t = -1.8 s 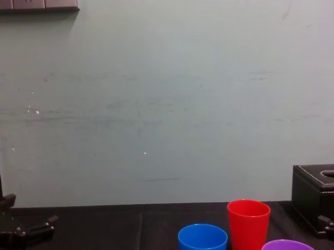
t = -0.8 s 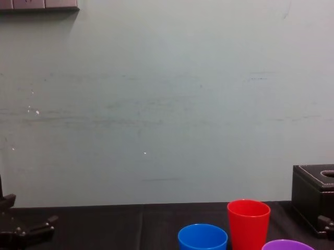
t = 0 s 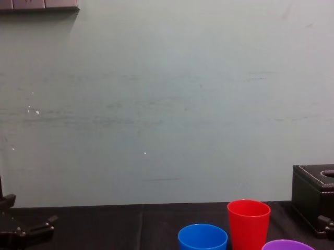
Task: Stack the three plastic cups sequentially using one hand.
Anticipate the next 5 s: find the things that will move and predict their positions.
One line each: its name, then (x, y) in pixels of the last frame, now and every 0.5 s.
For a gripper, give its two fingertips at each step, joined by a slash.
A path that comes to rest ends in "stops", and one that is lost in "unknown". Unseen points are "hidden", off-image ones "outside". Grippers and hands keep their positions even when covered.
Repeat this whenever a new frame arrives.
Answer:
right gripper: (320, 220)/(333, 202) (320, 220)/(333, 202) (327, 216)/(333, 199) outside outside outside outside (267, 249)/(309, 247) (262, 249)/(304, 249) (257, 249)/(299, 248) (253, 249)/(293, 243)

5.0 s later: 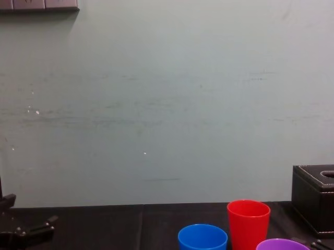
purple plastic cup: (282, 246) (282, 246) (281, 246) (281, 245) (281, 235) (268, 191) (259, 166) (255, 168) (252, 176) (251, 182) (251, 187)
right gripper: (253, 249)/(293, 243) (253, 249)/(293, 244) (255, 249)/(292, 246) (257, 249)/(292, 244) (256, 237)/(291, 219) (244, 178)/(279, 165) (236, 150)/(269, 141) (233, 153)/(264, 144) (231, 161)/(260, 151) (230, 168)/(259, 157) (230, 173)/(259, 163)

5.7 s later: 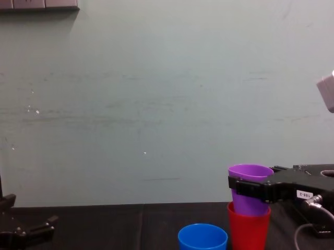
purple plastic cup: (251, 194) (251, 197) (251, 200) (252, 204) (252, 207) (251, 212) (250, 216) (249, 220) stops
right gripper: (230, 181)/(259, 170) (230, 185)/(260, 174) (230, 189)/(261, 177) (231, 193)/(261, 180) (231, 196)/(261, 184) (230, 197)/(261, 184) (228, 195)/(261, 181) (227, 193)/(261, 178) (234, 182)/(269, 166) (255, 203)/(290, 181) (251, 242)/(290, 219)

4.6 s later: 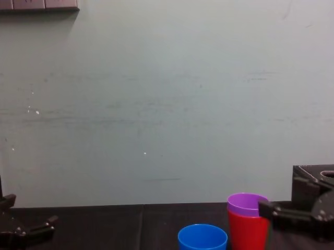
blue plastic cup: (202, 242) (202, 242) (202, 242) (202, 242) (202, 241) (202, 241) (201, 241) (201, 241) (201, 241) (202, 241) (207, 229)
right gripper: (260, 208)/(294, 185) (248, 249)/(289, 228) (216, 249)/(256, 240) (192, 249)/(231, 237) (180, 249)/(218, 233) (174, 249)/(212, 230) (173, 249)/(211, 229) (173, 249)/(211, 227) (172, 248)/(211, 225) (174, 246)/(209, 226) (179, 230)/(212, 212)

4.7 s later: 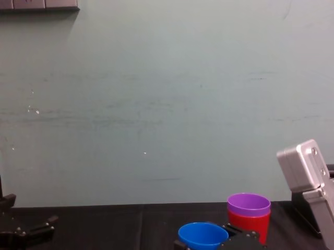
blue plastic cup: (203, 240) (210, 222) (216, 204) (235, 166) (256, 154) (259, 158) (256, 167) (253, 175) (253, 186) (253, 197) (252, 201)
right gripper: (175, 246)/(208, 227) (182, 219)/(216, 203) (189, 192)/(223, 178) (209, 149)/(243, 139) (231, 136)/(262, 129) (235, 141)/(265, 134) (232, 150)/(261, 141) (229, 158)/(257, 149) (229, 171)/(256, 161) (229, 183)/(256, 172) (227, 187)/(255, 176)

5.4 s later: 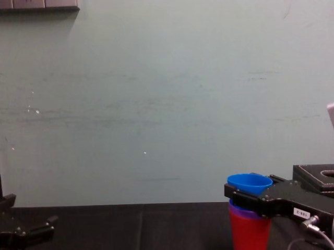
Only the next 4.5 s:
blue plastic cup: (250, 204) (250, 208) (250, 213) (250, 216) stops
right gripper: (225, 190)/(253, 178) (224, 193)/(252, 180) (223, 196)/(252, 182) (230, 191)/(261, 177) (241, 182)/(277, 166) (264, 200)/(306, 184) (282, 226)/(329, 210) (281, 233)/(328, 216) stops

